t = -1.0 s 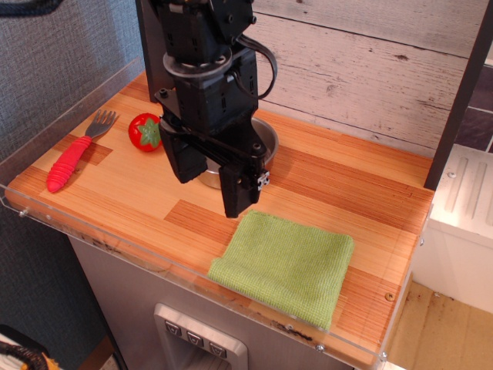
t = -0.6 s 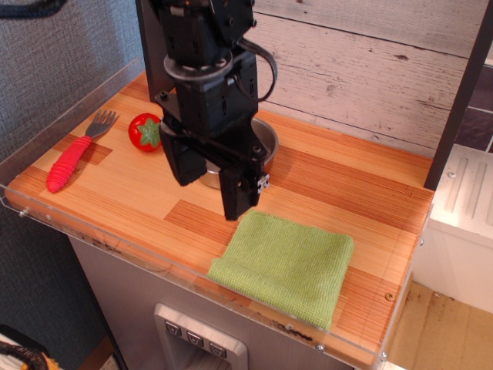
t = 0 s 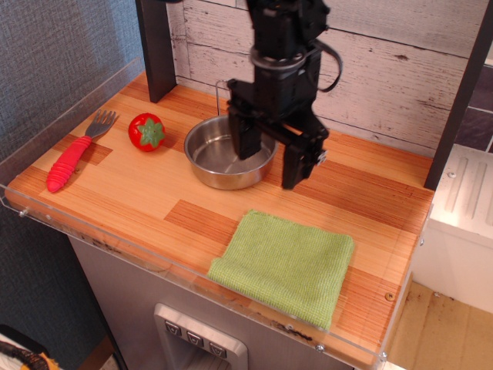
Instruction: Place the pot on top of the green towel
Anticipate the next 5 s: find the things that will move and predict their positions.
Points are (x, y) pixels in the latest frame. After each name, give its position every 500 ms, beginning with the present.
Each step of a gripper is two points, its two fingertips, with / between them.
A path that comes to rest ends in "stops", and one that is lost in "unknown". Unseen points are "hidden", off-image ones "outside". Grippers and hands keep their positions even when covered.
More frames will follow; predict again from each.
silver metal pot: (231, 151) (231, 151) (231, 151) (238, 152) (240, 138) (277, 208) (285, 242) (295, 251) stops
black robot gripper: (249, 155)/(292, 185) (260, 154)/(299, 181) (260, 164)/(293, 191) (262, 169)/(275, 182) (269, 150)/(282, 162) (313, 228)/(328, 242) (320, 263)/(334, 278) (304, 252)/(335, 273) (250, 164)/(313, 193) (198, 125)/(246, 155) (176, 130)/(226, 148)

